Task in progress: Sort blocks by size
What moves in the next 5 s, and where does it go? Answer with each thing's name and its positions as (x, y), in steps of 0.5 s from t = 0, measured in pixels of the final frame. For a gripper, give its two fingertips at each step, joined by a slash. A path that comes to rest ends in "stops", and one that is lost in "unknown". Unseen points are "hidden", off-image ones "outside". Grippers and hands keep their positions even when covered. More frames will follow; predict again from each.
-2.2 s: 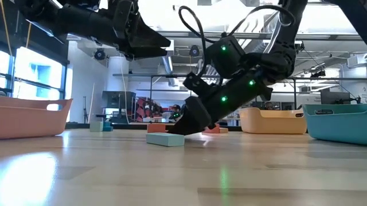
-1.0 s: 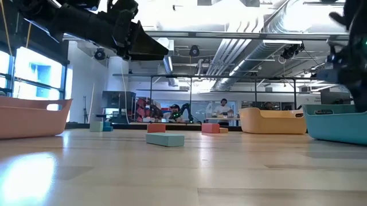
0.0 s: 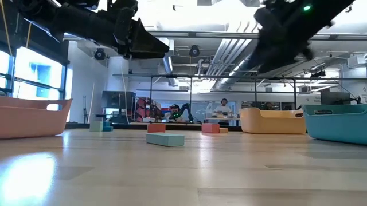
robot's left gripper: (165, 55)/(169, 50) (165, 55)/(169, 51) (166, 53)/(170, 48) (166, 53)/(170, 47) (160, 56)/(160, 52) (143, 57)/(143, 51) (152, 34)/(151, 20) (185, 16)/(189, 2) (145, 46)/(144, 37) (100, 62)/(112, 62) (104, 91)/(117, 91)
robot's right gripper: (246, 68)/(257, 73) (216, 58)/(222, 68) (214, 58)/(219, 67) (212, 50)/(214, 59) (210, 44)/(209, 52) (212, 42)/(209, 51) (204, 73)/(200, 78) (204, 79)/(199, 83) (204, 80)/(199, 84) (205, 73)/(200, 79) (206, 70)/(200, 76)

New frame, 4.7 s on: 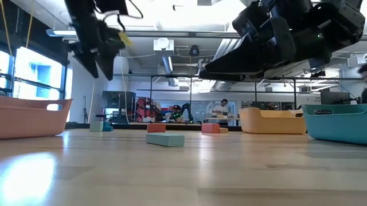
robot's left gripper: (98, 78)/(111, 80) (102, 106)/(115, 107) (95, 127)/(108, 128) (99, 125)/(104, 126) (93, 82)/(97, 81) (5, 90)/(9, 89) outside/(0, 117) (37, 103)/(44, 105) (131, 55)/(139, 52) (193, 48)/(199, 40) (199, 39)/(205, 33)
robot's right gripper: (205, 69)/(200, 76) (206, 70)/(200, 76) (206, 70)/(200, 77) (206, 69)/(201, 77) (205, 68)/(200, 76) (203, 64)/(198, 71) (203, 65)/(198, 71) (203, 65)/(198, 71) (209, 38)/(207, 44) (232, 61)/(234, 65) (218, 76)/(219, 80)

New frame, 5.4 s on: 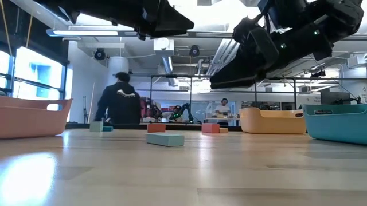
robot's left gripper: (187, 31)/(193, 26) (186, 34)/(192, 30) (191, 42)/(196, 38) (177, 64)/(181, 61) (167, 39)/(171, 34) (159, 31)/(163, 26) (158, 32)/(163, 27) (156, 36)/(161, 30) stops
robot's right gripper: (209, 81)/(210, 87) (213, 61)/(217, 64) (222, 58)/(227, 63) (210, 85)/(203, 89) (163, 108)/(159, 110) (159, 123)/(155, 123) (153, 127)/(151, 127) (155, 126)/(156, 125) (153, 125)/(154, 125) (154, 139)/(155, 139) (153, 139)/(155, 138)

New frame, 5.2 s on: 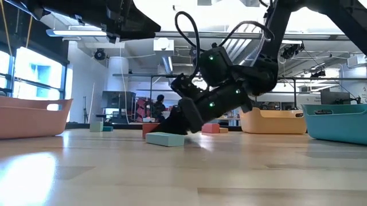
red-orange block: (151, 131) (218, 103) (262, 96) (268, 112) hidden hidden hidden hidden hidden hidden hidden
robot's left gripper: (156, 35)/(160, 29) (154, 38)/(159, 34) (155, 34)/(161, 30) (156, 34)/(161, 31) (155, 37)/(161, 34) (154, 39)/(160, 35) (155, 35)/(160, 31) (155, 30)/(161, 25) (155, 61)/(162, 57) (154, 86)/(162, 85) (150, 86)/(159, 85)
robot's right gripper: (149, 139)/(151, 139) (201, 96)/(205, 96) (266, 101)/(272, 100) (262, 117)/(270, 117) (260, 96)/(267, 95) (247, 79)/(251, 79) (229, 70)/(228, 75) (223, 74)/(226, 77) (223, 78)/(228, 80) (207, 95)/(212, 95) (208, 97)/(215, 97)

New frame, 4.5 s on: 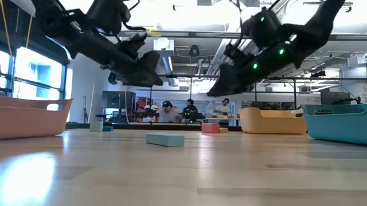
flat orange block: (221, 130) (221, 130) (221, 130) (221, 130) (224, 131) (228, 131) (236, 134) (240, 135) (239, 135) (258, 105) (326, 77)
robot's left gripper: (154, 86)/(162, 85) (150, 86)/(159, 85) (152, 71)/(161, 72) (154, 75)/(162, 74) (154, 79)/(161, 79) (158, 77)/(166, 77) (152, 67)/(160, 66) (155, 63)/(163, 60) (157, 58)/(165, 54) (157, 56)/(165, 53) (158, 51)/(166, 48)
robot's right gripper: (207, 95)/(212, 95) (208, 97)/(215, 97) (212, 93)/(218, 92) (211, 111)/(215, 110) (217, 125)/(217, 125) (228, 130)/(228, 130) (243, 123)/(243, 123) (240, 125)/(242, 126) (235, 144)/(233, 141) (242, 112)/(243, 112) (328, 75)/(331, 76)

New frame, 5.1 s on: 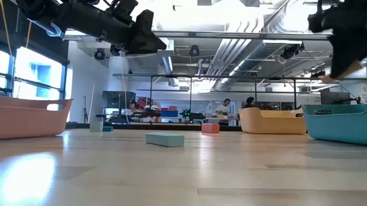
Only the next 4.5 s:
flat orange block: (341, 72) (342, 99) hidden hidden hidden hidden hidden hidden hidden hidden
robot's left gripper: (158, 50)/(166, 47) (158, 51)/(166, 49) (158, 52)/(166, 50) (165, 43)/(172, 39) (170, 23)/(172, 18) (183, 35)/(182, 31) (210, 41)/(208, 37) (208, 52)/(209, 47) (209, 49)/(211, 44) (217, 39)/(218, 32)
robot's right gripper: (334, 78)/(339, 79) (335, 105)/(343, 104) (325, 106)/(336, 105) (301, 64)/(303, 67) (321, 68)/(312, 72) (286, 93)/(279, 91) (294, 89)/(283, 94) outside outside (302, 106)/(299, 106)

